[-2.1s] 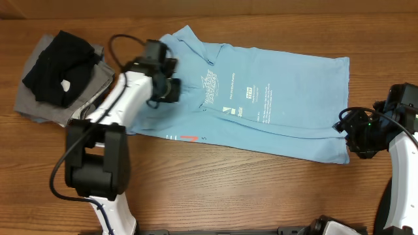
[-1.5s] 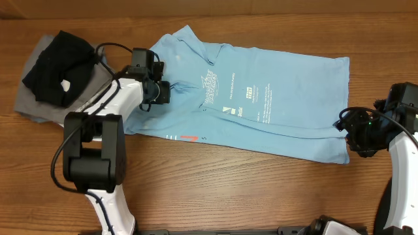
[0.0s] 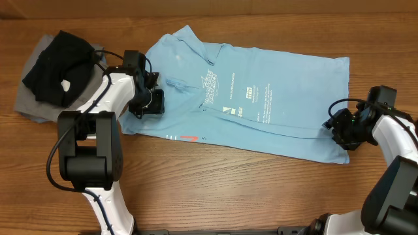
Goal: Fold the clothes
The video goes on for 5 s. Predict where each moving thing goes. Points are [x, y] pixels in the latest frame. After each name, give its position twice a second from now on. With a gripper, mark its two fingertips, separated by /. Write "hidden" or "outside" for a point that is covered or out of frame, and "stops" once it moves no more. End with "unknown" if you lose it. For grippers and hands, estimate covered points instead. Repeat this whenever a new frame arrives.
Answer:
light blue T-shirt: [243, 99] [243, 99] [243, 99] [242, 98] [242, 97] [242, 97] [241, 99] [239, 104] [235, 108] stops
robot's left gripper: [154, 111]/[164, 110] [154, 111]/[165, 110] [154, 111]/[165, 110] [154, 111]/[165, 110] [154, 111]/[166, 110] [153, 111]/[167, 111] [152, 111]/[166, 110] [145, 111]/[157, 110] [135, 121]/[153, 117] [116, 113]/[138, 111] [137, 109]/[138, 109]
robot's right gripper: [322, 125]/[332, 137] [321, 131]/[325, 136] [329, 125]/[330, 128] [333, 114]/[336, 120] [326, 118]/[332, 127] [343, 139]/[351, 153] [335, 152]/[338, 158] [340, 174]/[340, 174] [360, 159]/[365, 168] [338, 145]/[344, 155] [324, 160]/[326, 164]

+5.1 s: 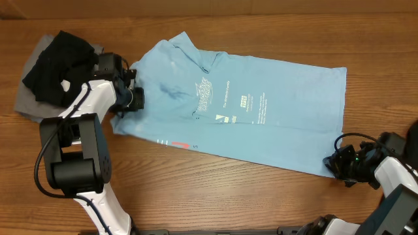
light blue T-shirt: [235, 107] [235, 107] [234, 108] [234, 108] [231, 110] [231, 110] [232, 110] [234, 116] [234, 119] [234, 119] [227, 122]
robot's left gripper: [138, 103]/[138, 103] [130, 115]/[142, 115] [103, 127]/[116, 122] [114, 133]/[114, 133] [103, 130]/[104, 130] [100, 127]/[108, 124] [133, 131]/[133, 131] [118, 138]/[119, 137] [110, 135]/[115, 133] [123, 119]/[123, 119] [130, 144]/[130, 144]
robot's right gripper: [324, 160]/[327, 164] [324, 160]/[326, 165] [324, 159]/[327, 165] [325, 159]/[327, 165] [325, 160]/[328, 166] [326, 161]/[329, 168] [326, 160]/[330, 168] [327, 167]/[331, 175] [349, 146]/[356, 159] [341, 130]/[348, 141] [340, 130]/[346, 141]

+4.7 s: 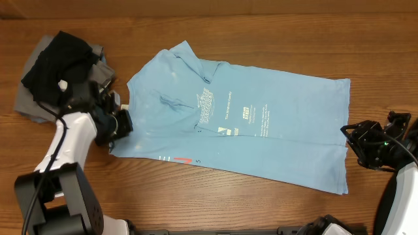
light blue T-shirt: [234, 119] [222, 123] [210, 127] [207, 128] [214, 129] [222, 132] stops
robot's left gripper: [130, 129]/[130, 129] [118, 151]/[118, 151] [105, 164]/[105, 163] [97, 140]/[103, 135] [97, 141]/[104, 136] [97, 124]/[111, 116] [145, 70]/[162, 69] [155, 55]/[170, 54] [161, 60]/[171, 60] [168, 62]/[168, 62] [156, 48]/[156, 48]
robot's right gripper: [341, 128]/[348, 140] [339, 131]/[346, 142] [338, 142]/[341, 148] [308, 178]/[308, 178] [328, 174]/[328, 174] [350, 138]/[353, 147] [359, 100]/[364, 111] [357, 105]/[362, 116] [349, 116]/[355, 127] [351, 115]/[357, 126] [359, 99]/[365, 107]

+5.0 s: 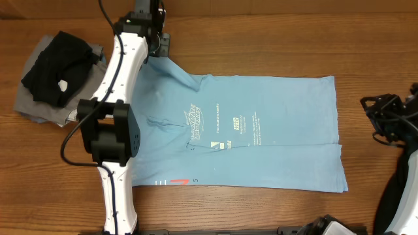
light blue T-shirt: [222, 131] [222, 132] [222, 132] [222, 132] [222, 132] [222, 132] [223, 134] [224, 139] [224, 142] [223, 147] [222, 149]
robot's left gripper: [156, 48]/[156, 48] [151, 67]/[151, 67] [150, 71]/[150, 71] [150, 71]/[150, 71] [150, 72]/[150, 72] [149, 74]/[150, 74] [141, 83]/[142, 83] [145, 97]/[145, 97] [137, 88]/[138, 88] [139, 114]/[139, 114] [128, 119]/[129, 119]
robot's right gripper: [359, 99]/[365, 107] [350, 82]/[357, 90] [333, 76]/[342, 84] [330, 71]/[339, 78] [326, 75]/[331, 79] [333, 79]/[333, 79] [335, 87]/[335, 87] [339, 87]/[339, 88] [342, 98]/[342, 98] [338, 124]/[338, 124] [342, 135]/[351, 143]

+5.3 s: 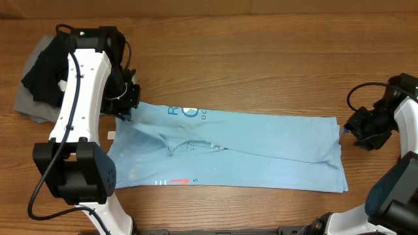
robot's left gripper: [126, 119]/[130, 119] [120, 119]/[130, 119] [152, 129]/[161, 131] [159, 145]/[175, 148] [171, 152]/[177, 154] [171, 158]/[171, 158] [173, 155]/[173, 155] [178, 166]/[185, 167] [150, 153]/[161, 154] [125, 145]/[140, 141] [128, 154]/[135, 151]
robot's right gripper: [342, 132]/[353, 143] [322, 118]/[331, 128] [308, 114]/[318, 124] [308, 117]/[318, 126] [309, 118]/[319, 127] [310, 118]/[320, 128] stops

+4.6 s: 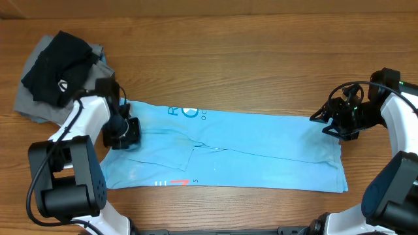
light blue T-shirt: [222, 149] [222, 149] [222, 149] [217, 148] [206, 146] stops
robot's left gripper: [129, 147]/[140, 144] [123, 156]/[131, 153] [131, 126]/[131, 126] [131, 134]/[131, 134] [121, 133]/[121, 133] stops
robot's right gripper: [310, 119]/[322, 130] [310, 120]/[321, 130] [310, 118]/[322, 129] [326, 120]/[340, 134] [313, 145]/[315, 147] [309, 159]/[320, 170] [307, 163]/[311, 169] [325, 149]/[330, 154] [323, 138]/[328, 143] [313, 127]/[319, 133] [324, 116]/[332, 124]

